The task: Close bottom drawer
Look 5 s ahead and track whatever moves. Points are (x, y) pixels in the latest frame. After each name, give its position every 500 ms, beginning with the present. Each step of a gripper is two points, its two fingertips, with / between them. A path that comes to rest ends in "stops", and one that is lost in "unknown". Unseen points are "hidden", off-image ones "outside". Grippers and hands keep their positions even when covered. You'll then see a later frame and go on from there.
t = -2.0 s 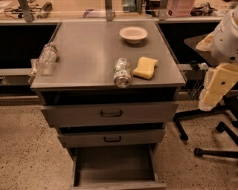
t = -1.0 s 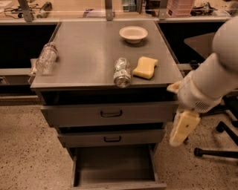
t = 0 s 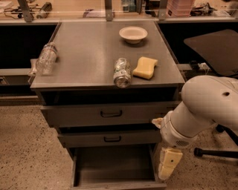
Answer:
robot gripper with yellow fingers: (152, 121)/(162, 178) (149, 129)/(158, 181) (148, 132)/(154, 179) (144, 133)/(152, 178) (137, 143)/(144, 178) (132, 161)/(136, 181) (131, 181)/(132, 183) (129, 184)/(130, 188) (127, 187)/(128, 189) (127, 189)/(128, 189) (130, 189)/(131, 189)

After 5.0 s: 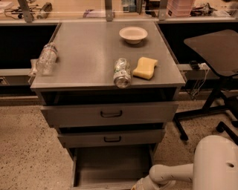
grey drawer with black handle: (115, 169) (115, 169) (115, 168) (115, 166) (115, 166) (115, 166) (115, 166) (115, 165) (114, 162) (114, 159) (114, 159)
robot gripper with yellow fingers: (130, 189)/(131, 189) (132, 189)/(134, 189) (132, 187)/(136, 189) (132, 184)/(138, 189) (131, 185)/(135, 189) (130, 186)/(132, 189) (131, 187)/(132, 189) (131, 186)/(132, 189) (132, 178)/(134, 189) (134, 171)/(136, 189) (130, 176)/(132, 189)

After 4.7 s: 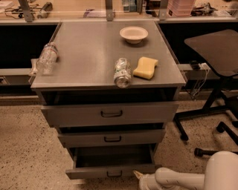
grey drawer with black handle: (114, 159) (114, 159) (114, 159) (113, 158) (113, 157) (113, 155) (113, 155) (113, 155) (113, 152) (113, 150) (113, 150)
robot gripper with yellow fingers: (133, 171)/(136, 189) (128, 178)/(130, 189) (127, 178)/(128, 185) (128, 176)/(128, 178) (128, 172)/(129, 175) (128, 169)/(128, 171) (127, 168)/(128, 170) (127, 167)/(126, 173) (129, 162)/(126, 180) (131, 158)/(126, 183) (130, 157)/(127, 177)

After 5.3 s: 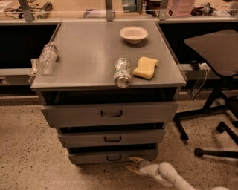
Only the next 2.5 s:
robot gripper with yellow fingers: (129, 158)/(126, 167) (129, 159)/(128, 161) (129, 158)/(128, 161) (130, 157)/(128, 164) (131, 156)/(128, 168) (132, 155)/(128, 171)

